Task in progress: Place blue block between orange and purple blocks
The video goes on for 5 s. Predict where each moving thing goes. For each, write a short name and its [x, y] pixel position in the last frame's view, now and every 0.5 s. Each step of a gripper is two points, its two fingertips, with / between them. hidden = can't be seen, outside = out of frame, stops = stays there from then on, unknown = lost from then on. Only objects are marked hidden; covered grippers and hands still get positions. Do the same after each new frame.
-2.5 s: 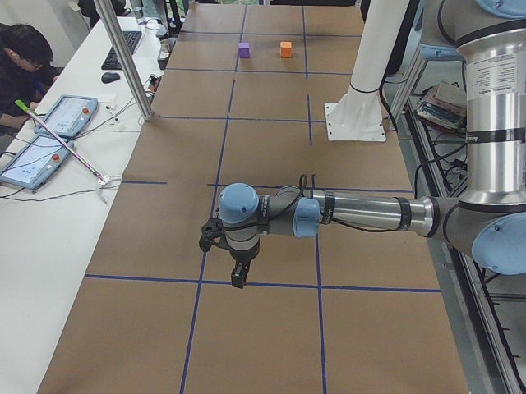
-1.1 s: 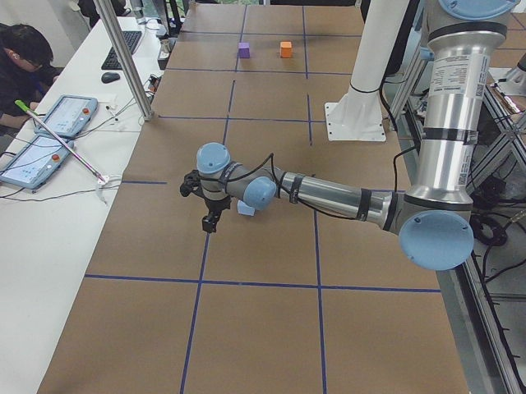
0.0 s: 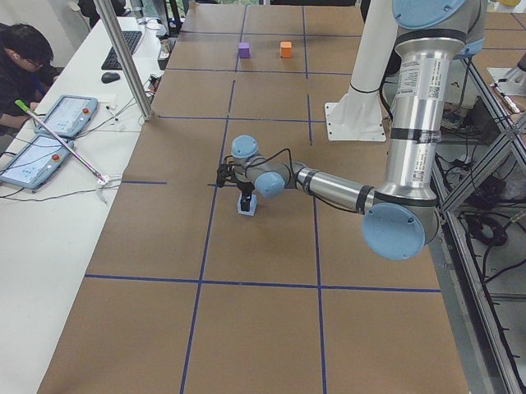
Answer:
light blue block: [247, 205] [246, 201] [245, 185] [242, 143] [249, 129] [258, 119] hidden hidden hidden hidden [259, 118]
left gripper: [245, 211]/[247, 202] [246, 208]/[248, 198] [246, 192]/[247, 183] [244, 150]/[244, 142] [251, 136]/[252, 128] [261, 125]/[261, 117] [241, 142]/[239, 135] [218, 161]/[214, 155] [206, 188]/[203, 183] [213, 227]/[212, 222] [220, 267]/[222, 262]
right gripper: outside outside outside outside outside outside outside outside [259, 18]/[259, 15] [258, 46]/[258, 43] [257, 74]/[257, 70]

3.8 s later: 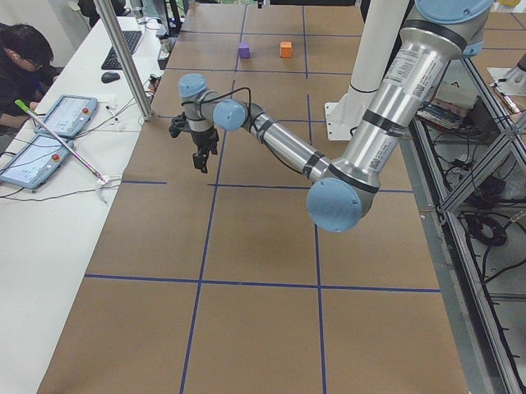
light blue block: hidden hidden hidden [259, 118] [259, 118] [259, 118] [256, 116] [253, 114] [250, 109] [255, 85] [261, 60]
left gripper: [204, 173]/[199, 168] [211, 213]/[209, 208] [218, 252]/[219, 247] [223, 284]/[227, 280] [223, 282]/[226, 277] stops
right gripper: [260, 8]/[260, 5] [259, 36]/[259, 33] [257, 64]/[257, 60] [256, 90]/[256, 85] [257, 104]/[257, 99] [257, 119]/[257, 112] [256, 119]/[256, 112] [254, 118]/[254, 111] [253, 114]/[254, 107] [258, 89]/[258, 82] [263, 64]/[263, 58]

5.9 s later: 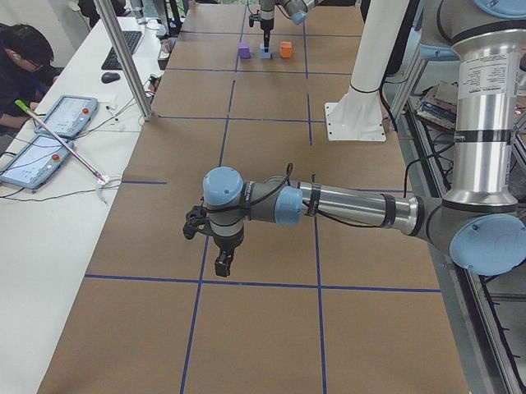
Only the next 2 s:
left gripper: [221, 276]/[224, 271] [221, 276]/[224, 271] [223, 278]/[226, 273] [229, 284]/[232, 279] [234, 290]/[238, 285]
right gripper: [266, 53]/[266, 48] [262, 33]/[262, 28] [260, 19]/[260, 15] outside outside

